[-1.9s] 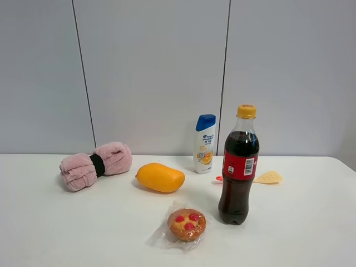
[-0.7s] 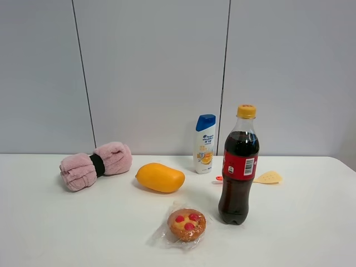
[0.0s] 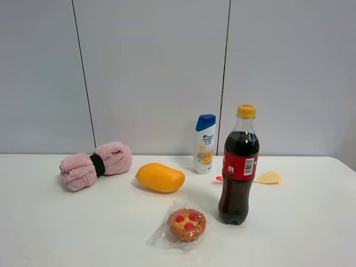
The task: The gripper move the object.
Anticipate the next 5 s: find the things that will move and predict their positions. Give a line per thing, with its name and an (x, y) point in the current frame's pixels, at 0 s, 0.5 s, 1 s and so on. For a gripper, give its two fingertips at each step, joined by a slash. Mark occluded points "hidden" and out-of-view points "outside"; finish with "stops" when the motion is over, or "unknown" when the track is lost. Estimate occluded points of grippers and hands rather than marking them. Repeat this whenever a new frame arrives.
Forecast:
black robot gripper: outside outside outside (15, 85)/(13, 83) (57, 87)/(55, 85) (108, 68)/(106, 67) (137, 86)/(129, 84) (155, 94)/(142, 93) (171, 101)/(155, 101) (192, 115)/(173, 115) (204, 129)/(184, 130)

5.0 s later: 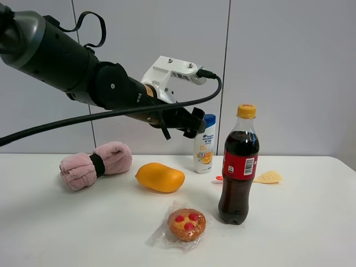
black robot gripper: (204, 128)/(184, 130) (207, 135)/(187, 136) (211, 136)/(190, 137) (213, 140)/(192, 141) (216, 143)/(194, 143) (220, 140)/(198, 140) (221, 144)/(199, 143) (222, 145)/(200, 143) (214, 143)/(192, 142) (216, 143)/(195, 141) (217, 143)/(196, 141)

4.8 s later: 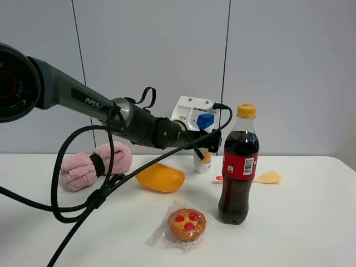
white shampoo bottle with blue cap: (204, 143) (202, 143) (201, 143) (200, 142) (202, 131) (199, 115) (192, 97) (147, 111) (105, 137) (93, 161) (94, 172)
black robot gripper: (217, 143)/(196, 141) (215, 142)/(195, 140) (213, 141)/(195, 139) (211, 140)/(195, 139) (213, 126)/(196, 125) (211, 106)/(194, 106) (206, 85)/(188, 86) (159, 97)/(143, 97) (117, 129)/(102, 126) (104, 158)/(90, 152) (106, 171)/(92, 165)

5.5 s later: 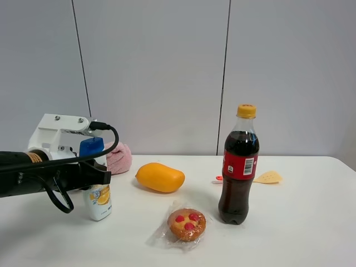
black robot gripper: (108, 177)/(94, 171) (110, 175)/(92, 169) (116, 166)/(93, 162) (119, 148)/(94, 147) (102, 112)/(82, 113) (66, 79)/(59, 77) (21, 73)/(19, 72) outside outside outside outside

